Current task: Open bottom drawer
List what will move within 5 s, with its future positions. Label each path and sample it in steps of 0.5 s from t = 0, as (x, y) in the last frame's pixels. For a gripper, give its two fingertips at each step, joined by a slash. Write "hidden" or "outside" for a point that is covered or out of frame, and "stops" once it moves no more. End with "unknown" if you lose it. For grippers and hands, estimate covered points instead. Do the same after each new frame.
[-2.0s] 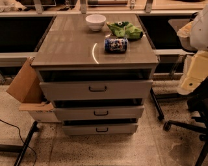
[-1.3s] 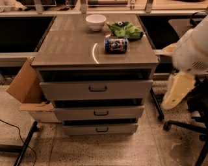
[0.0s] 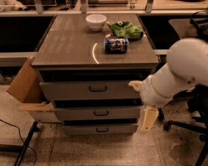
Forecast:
white robot gripper with yellow fingers: (129, 84)/(142, 132) (124, 93)/(136, 138) (122, 102)/(134, 144) (122, 111)/(135, 150) (123, 121)/(135, 156) (123, 122)/(136, 157) (124, 123)/(137, 157) (125, 124)/(137, 157) (124, 125)/(136, 155) (123, 125)/(134, 154) (121, 125)/(131, 152)

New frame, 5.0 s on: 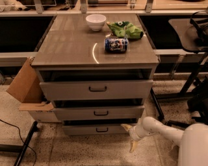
gray bottom drawer with black handle: (100, 128) (100, 128) (100, 128) (100, 128) (100, 128) (100, 130) (100, 136) (100, 136) (100, 137) (100, 139) (100, 139)
white robot gripper with yellow fingers: (121, 125)/(131, 152) (120, 124)/(129, 150) (118, 122)/(127, 147) (117, 122)/(125, 145) (116, 123)/(122, 143) (118, 127)/(121, 141) (123, 138)/(124, 144) (124, 138)/(124, 144) (123, 141)/(124, 147) (122, 144)/(123, 151) (121, 144)/(123, 151)

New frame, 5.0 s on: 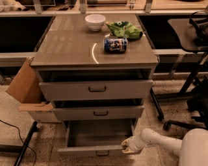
gray bottom drawer with black handle: (100, 139) (100, 139) (100, 139) (100, 140) (101, 142) stops
white robot gripper with yellow fingers: (121, 144)/(123, 151) (120, 136)/(125, 159) (121, 137)/(129, 165) (124, 146)/(131, 165) (125, 151)/(129, 165) (126, 147)/(134, 165) (127, 144)/(138, 165) (135, 134)/(147, 163) (143, 124)/(155, 159) (158, 110)/(170, 148) (174, 96)/(184, 137)

